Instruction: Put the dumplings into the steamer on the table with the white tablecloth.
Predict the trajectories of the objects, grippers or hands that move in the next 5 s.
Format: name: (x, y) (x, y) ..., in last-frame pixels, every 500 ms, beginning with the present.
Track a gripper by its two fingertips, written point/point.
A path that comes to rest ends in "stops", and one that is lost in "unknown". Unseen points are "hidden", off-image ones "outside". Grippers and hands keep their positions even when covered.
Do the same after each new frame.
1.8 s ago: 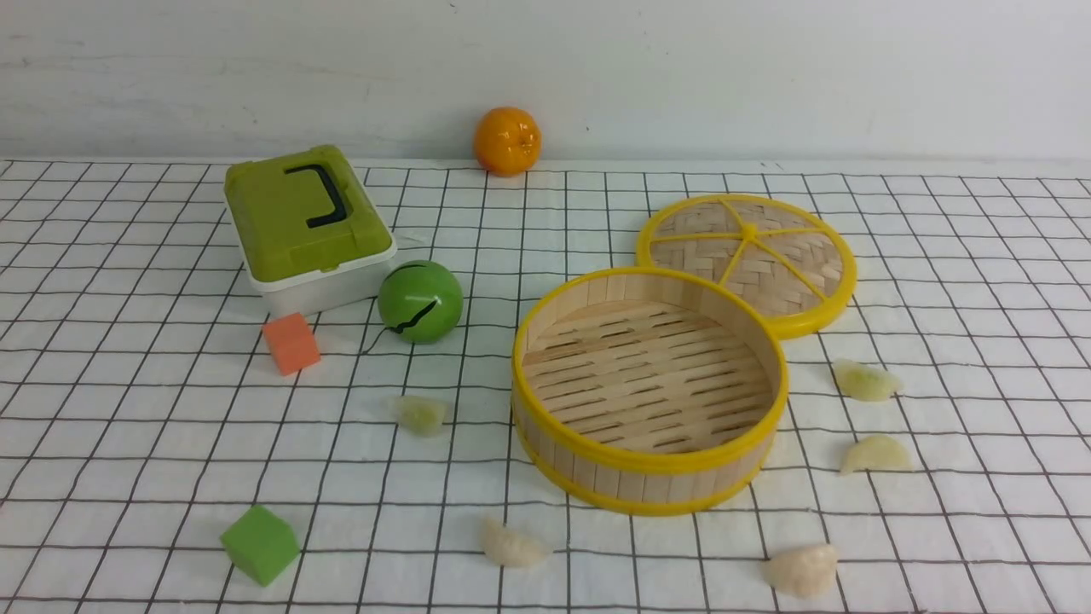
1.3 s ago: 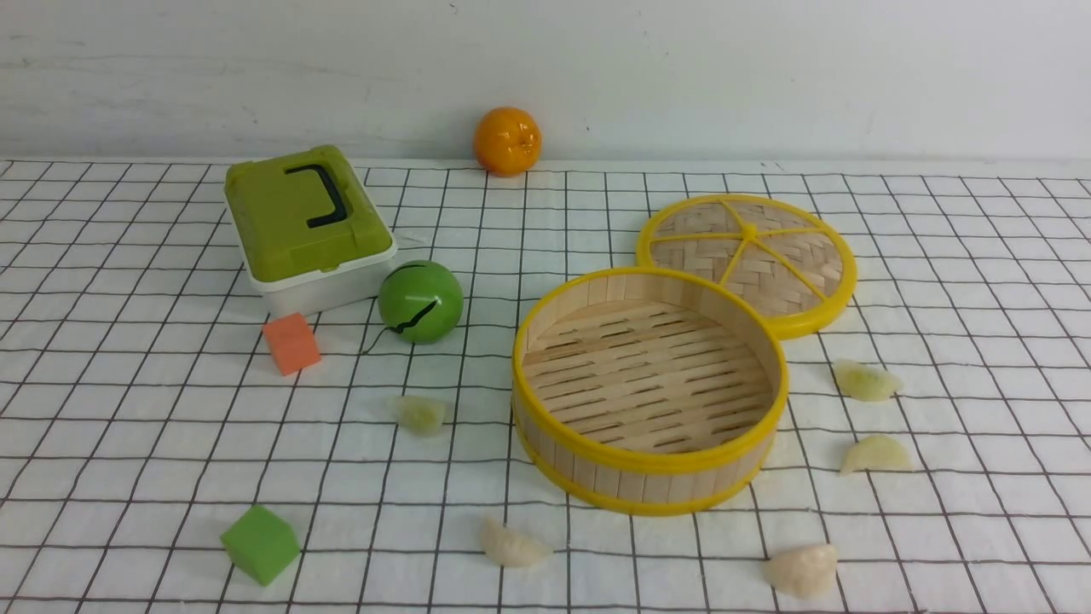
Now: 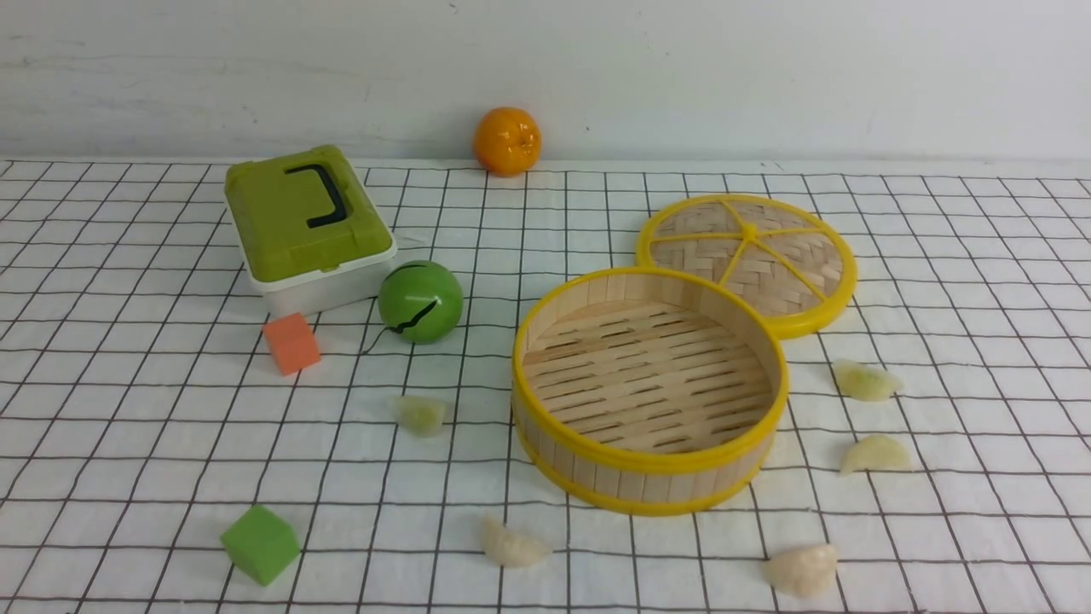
small pale green dumpling: (421, 414) (421, 414) (421, 414) (421, 414) (428, 399) (447, 360) (465, 321) hidden (672, 346) stops
robot's left gripper: outside outside/(95, 595) (53, 486)/(53, 486) (295, 423)/(356, 426) (402, 409)/(472, 390) (407, 423)/(438, 420) (488, 311)/(521, 316) (655, 331)/(684, 341) (623, 315)/(689, 339) (457, 325)/(546, 366) (456, 541)/(542, 549)
robot's right gripper: outside outside (1063, 446)/(1063, 446) (955, 586)/(956, 585) (979, 596)/(979, 595) (976, 599)/(977, 597) (974, 587)/(976, 583) (974, 595)/(977, 590) (974, 597)/(978, 589) (967, 580)/(972, 570) (960, 579)/(967, 568)

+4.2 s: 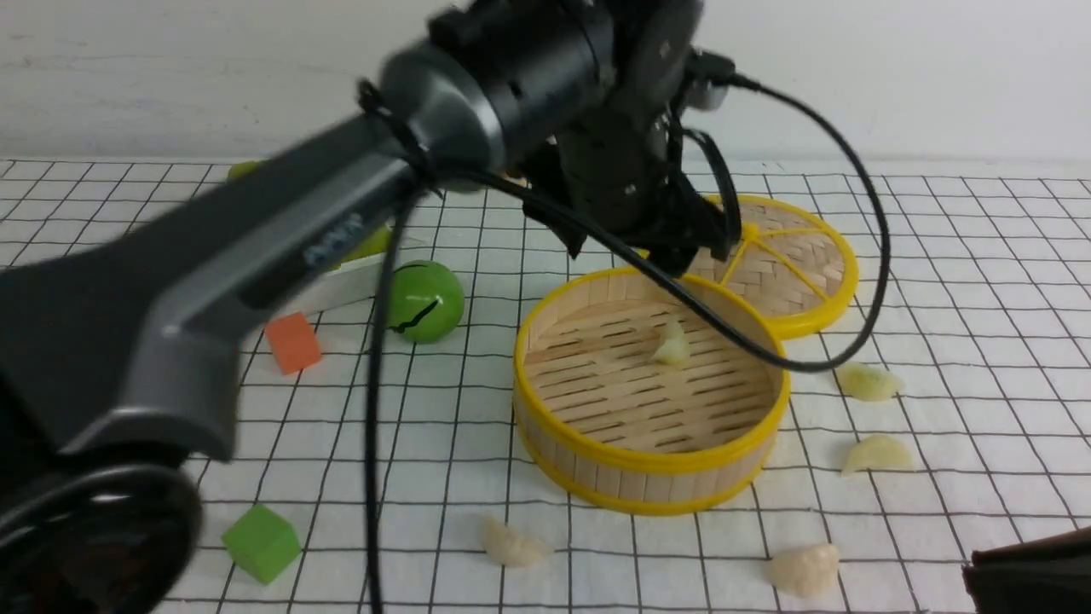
white dumpling: (513, 546) hidden hidden hidden (494, 476) (494, 476) (494, 476) (494, 479) (497, 452) (593, 308) (612, 347)
robot's left gripper: (587, 235)/(666, 269) (411, 475)/(500, 505) (469, 552)/(553, 556) (485, 548)/(542, 547) (498, 459)/(506, 460) (526, 378)/(526, 378) (443, 455)/(459, 453) (448, 471)/(522, 456) (458, 487)/(484, 487) (599, 292)/(625, 294) (602, 343)/(642, 351)
robot's right gripper: (972, 589)/(977, 580) (961, 578)/(967, 568) (960, 579)/(967, 567) (961, 594)/(968, 580) (953, 612)/(961, 595) (954, 612)/(963, 594) (954, 612)/(964, 593) (954, 612)/(964, 593) outside/(964, 592) (951, 592)/(962, 570) (961, 593)/(973, 570)

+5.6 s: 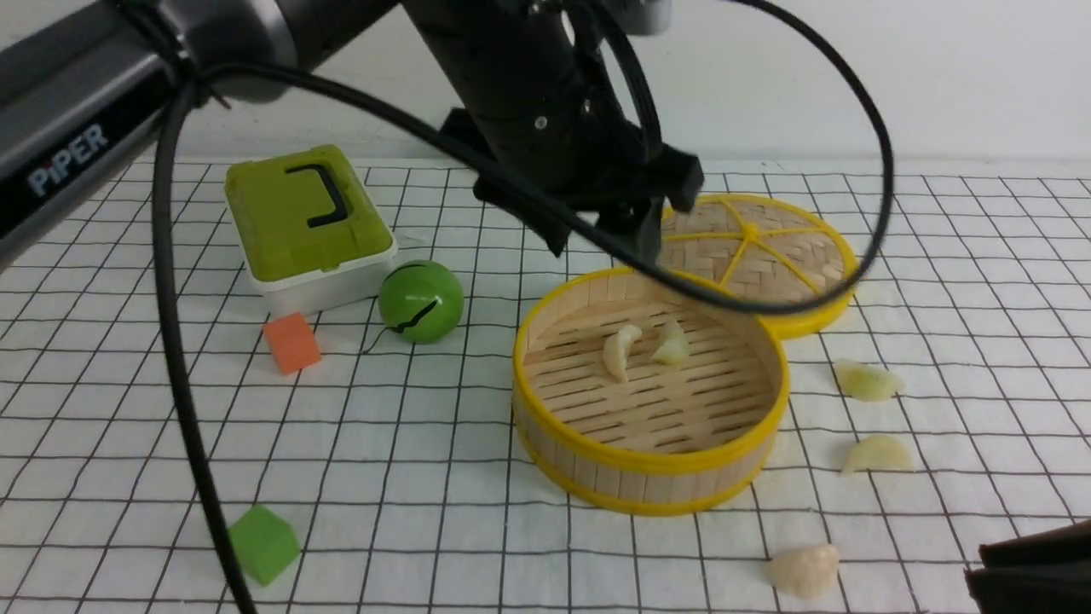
white dumpling: hidden hidden hidden (666, 418) (574, 324) (583, 348) stops
cream dumpling: (801, 570) (801, 570) hidden (801, 570) (801, 570) (801, 570) (801, 570) (801, 570) (789, 573) (779, 549) (771, 535)
robot's left gripper: (574, 242)/(650, 264) outside outside (599, 270)/(641, 279) (566, 343)/(613, 351) (520, 230)/(564, 240) (389, 335)/(389, 335) outside (248, 598)/(248, 598) (241, 606)/(241, 606) (238, 609)/(238, 609)
robot's right gripper: (971, 594)/(982, 573) outside outside outside outside (1045, 557)/(1068, 543) (846, 575)/(861, 545) (834, 603)/(858, 539) outside/(812, 567) (783, 580)/(792, 523) (767, 563)/(775, 495)

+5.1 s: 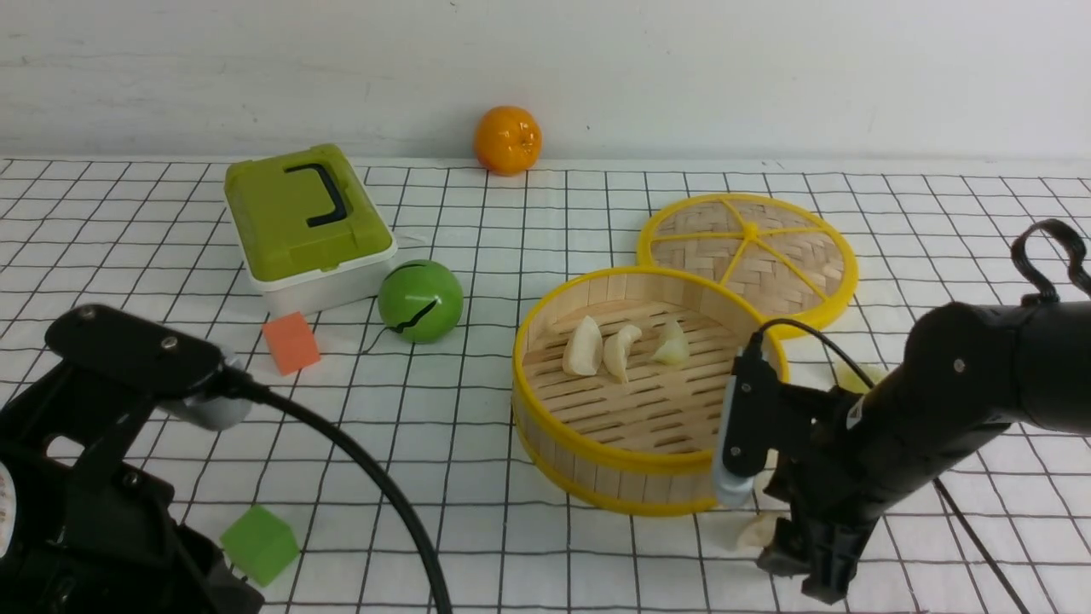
cream dumpling: (771, 536) (730, 467) (646, 409) (623, 417) stops
pale yellow-green dumpling: hidden (876, 454) (876, 454) (876, 454) (876, 454) (876, 454) (861, 423) (797, 369) (691, 407) (686, 408) (677, 403)
robot's left gripper: (238, 609)/(238, 609) (235, 612)/(235, 612) (245, 602)/(245, 602) outside outside outside outside outside outside outside outside
robot's right gripper: (764, 568)/(772, 503) (772, 535)/(780, 511) (628, 404)/(647, 391) (619, 433)/(655, 411) (813, 382)/(874, 347) (875, 456)/(907, 415) (865, 474)/(876, 453) (805, 352)/(827, 334) (674, 424)/(700, 410) (799, 330)/(867, 304) (855, 381)/(898, 353)

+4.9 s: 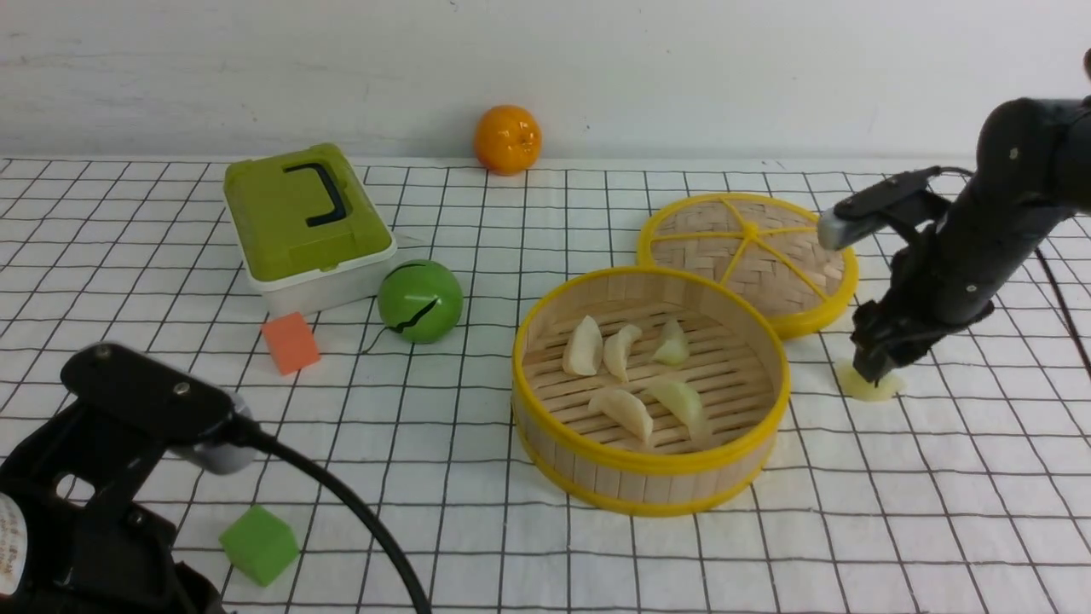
light green dumpling: (866, 382) (880, 384) (762, 321) (732, 377) (723, 382) stops
robot's left gripper: outside outside (223, 610)/outside outside outside stops
robot's right gripper: (860, 375)/(906, 348) (859, 392)/(874, 379) (734, 323)/(753, 313) (696, 387)/(726, 378) (751, 312)/(778, 302) (899, 315)/(900, 315) (1066, 471)/(1067, 470) outside outside outside outside

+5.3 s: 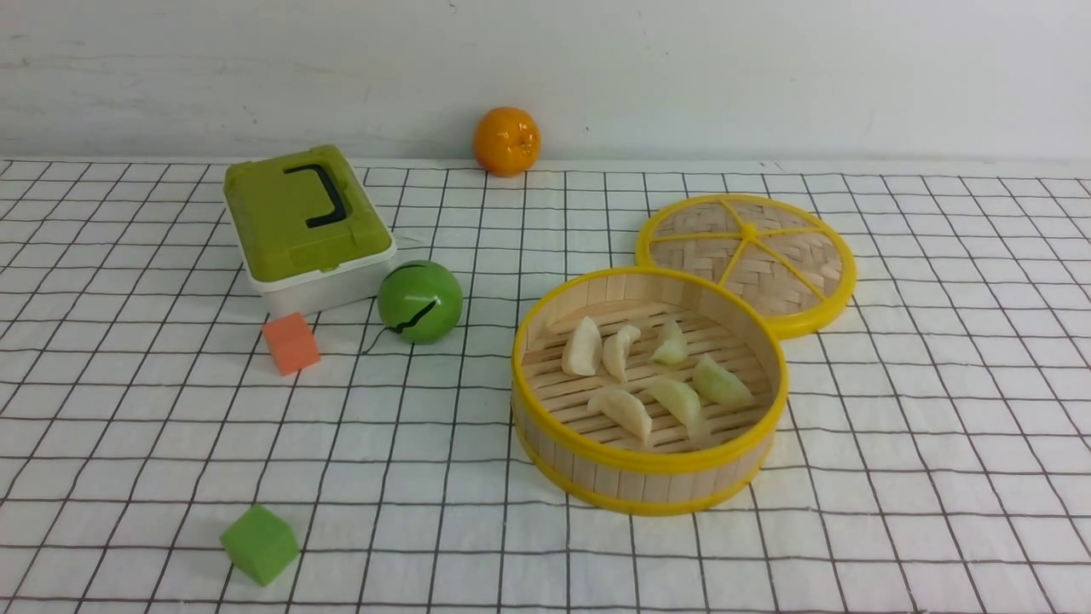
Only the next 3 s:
robot's left gripper: outside (3, 543)/(3, 543) outside outside outside stops

